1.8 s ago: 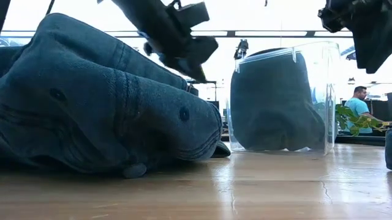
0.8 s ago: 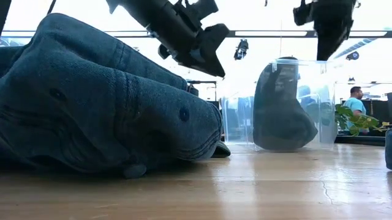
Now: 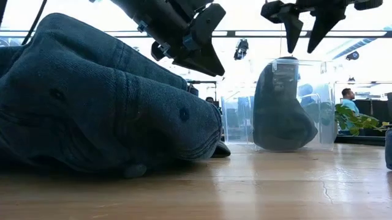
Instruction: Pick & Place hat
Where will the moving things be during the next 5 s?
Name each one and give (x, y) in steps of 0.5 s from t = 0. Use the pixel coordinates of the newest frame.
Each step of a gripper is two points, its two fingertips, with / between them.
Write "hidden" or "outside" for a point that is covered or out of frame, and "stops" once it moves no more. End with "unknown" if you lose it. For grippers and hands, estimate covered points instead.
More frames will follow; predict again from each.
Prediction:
clear plastic bin: (284, 106) (283, 105) (282, 105) (291, 103) (311, 100) (312, 101) (289, 103) (283, 103) (282, 101) (278, 97) (283, 91)
dark grey baseball cap: (281, 108) (281, 105) (280, 102) (288, 99) (301, 99) (302, 100) (286, 101) (282, 98) (281, 94) (274, 94) (275, 90)
robot's left gripper: (215, 73)/(222, 72) (214, 73)/(221, 72) (214, 73)/(221, 72) (215, 66)/(221, 68) (236, 66)/(241, 65) (252, 65)/(257, 63) (260, 57)/(265, 54) (249, 44)/(252, 45) (236, 68)/(236, 72) (235, 73)/(235, 74) (246, 61)/(246, 61)
robot's right gripper: (308, 54)/(291, 54) (299, 66)/(292, 67) (290, 61)/(290, 61) (300, 57)/(299, 57) (322, 51)/(322, 52) (315, 53)/(315, 53) (287, 55)/(286, 55) (298, 56)/(298, 56) (294, 47)/(294, 47) (276, 49)/(276, 49) (267, 54)/(267, 54)

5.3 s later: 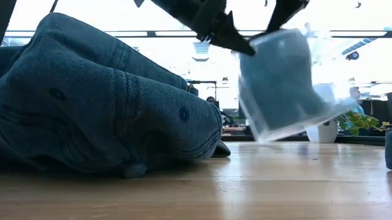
clear plastic bin: (290, 86) (306, 77) (307, 80) (299, 100) (301, 100) (303, 100) (294, 103) (290, 105) (288, 106) (287, 106) (272, 109)
dark grey baseball cap: (279, 84) (289, 83) (293, 87) (293, 112) (293, 114) (294, 114) (286, 115) (281, 116) (279, 116) (277, 117) (264, 117)
robot's left gripper: (252, 50)/(252, 50) (257, 41)/(257, 40) (256, 42)/(258, 42) (249, 25)/(253, 26) (219, 59)/(223, 62) (234, 70)/(237, 69) (233, 73)/(236, 73) (218, 60)/(222, 60) (205, 47)/(209, 45) (192, 54)/(197, 53) (192, 54)/(197, 52)
robot's right gripper: (266, 38)/(266, 38) (285, 45)/(285, 45) (283, 46)/(282, 48) (293, 50)/(290, 55) (327, 50)/(327, 53) (366, 79)/(370, 82) (334, 88)/(337, 89) (329, 72)/(330, 74) (318, 42)/(313, 48) (309, 73)/(303, 76) (287, 87)/(286, 87)

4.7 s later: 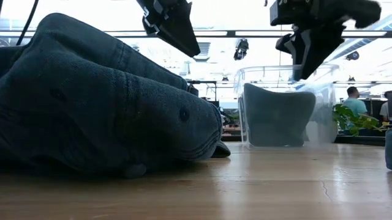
clear plastic bin: (286, 106) (262, 111) (255, 114) stops
dark grey baseball cap: (277, 117) (255, 118) (249, 119) stops
blue denim cap: (98, 104) (98, 104) (98, 104) (98, 104) (98, 104) (98, 104) (98, 104) (98, 104) (98, 104) (107, 105) (113, 105)
olive grey baseball cap: (165, 127) (165, 127) (165, 127) (165, 127) (165, 127) (165, 127) (165, 127) (165, 127) (165, 127) (179, 126) (201, 124)
robot's left gripper: (192, 54)/(197, 52) (191, 54)/(197, 52) (191, 58)/(197, 58) (193, 52)/(200, 51) (165, 50)/(167, 49) (134, 54)/(133, 52) (112, 76)/(111, 75) (95, 100)/(81, 102) (92, 114)/(75, 123) (116, 111)/(106, 122) (147, 105)/(143, 113)
robot's right gripper: (302, 80)/(296, 82) (279, 90)/(277, 90) (271, 92)/(269, 92) (264, 79)/(260, 79) (262, 52)/(263, 58) (272, 40)/(276, 51) (296, 40)/(301, 52) (284, 43)/(290, 58) stops

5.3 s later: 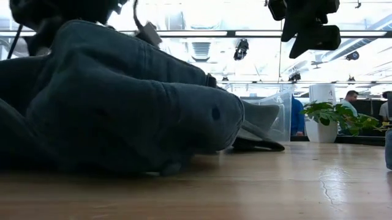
olive grey baseball cap: (217, 122) (222, 121) (219, 119) (217, 117) (214, 90) (207, 28) (211, 10) (212, 24) (215, 21) (226, 14) (231, 22)
robot's left gripper: (177, 102)/(174, 113) (188, 101)/(187, 112) (194, 98)/(194, 107) (200, 97)/(201, 105) (201, 77)/(201, 78) outside outside (193, 7)/(194, 7) (193, 3)/(194, 2) outside (210, 23)/(211, 22)
robot's right gripper: (284, 43)/(291, 58) (260, 85)/(272, 95) (256, 128)/(260, 131) (231, 126)/(232, 128) (233, 43)/(234, 44) (262, 19)/(262, 20) (246, 39)/(246, 40) (207, 18)/(208, 19) (205, 34)/(206, 35) outside outside

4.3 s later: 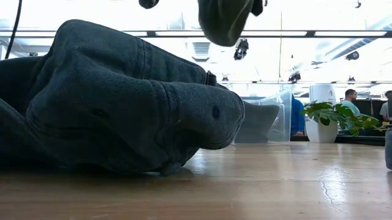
olive grey baseball cap: (224, 11) (229, 19) (234, 26) (233, 26) (229, 28) (225, 35) (223, 39) (222, 44) (222, 42) (223, 40) (223, 38)
robot's left gripper: outside (209, 3)/(210, 2) (205, 42)/(205, 41) (202, 40)/(203, 39) (203, 40)/(203, 39) (202, 48)/(202, 47) (203, 47)/(203, 46) (203, 46)/(203, 46) (203, 48)/(203, 47) (204, 38)/(204, 37) (203, 47)/(203, 46)
robot's right gripper: (214, 4)/(215, 5) outside (268, 6)/(269, 7) (286, 19)/(286, 20) (235, 46)/(235, 47) (245, 27)/(245, 29) (235, 20)/(236, 22) (213, 47)/(214, 48) (238, 18)/(239, 19) (246, 64)/(247, 64) (243, 39)/(244, 40)

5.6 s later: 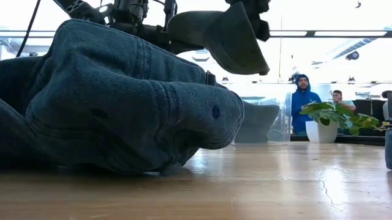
olive grey baseball cap: (223, 38) (220, 45) (218, 45) (227, 44) (237, 42) (235, 35) (216, 18) (196, 1) hidden hidden hidden
robot's left gripper: (203, 46)/(203, 45) (201, 48)/(201, 47) (196, 42)/(196, 41) (201, 28)/(202, 27) (206, 19)/(206, 18) (194, 30)/(198, 20) (161, 18)/(167, 9) (162, 15)/(168, 4) outside outside outside
robot's right gripper: (220, 37)/(221, 38) (255, 12)/(256, 13) (241, 10)/(245, 21) (221, 15)/(226, 29) (224, 17)/(224, 18) (235, 24)/(235, 24) (239, 7)/(239, 7) outside outside stops

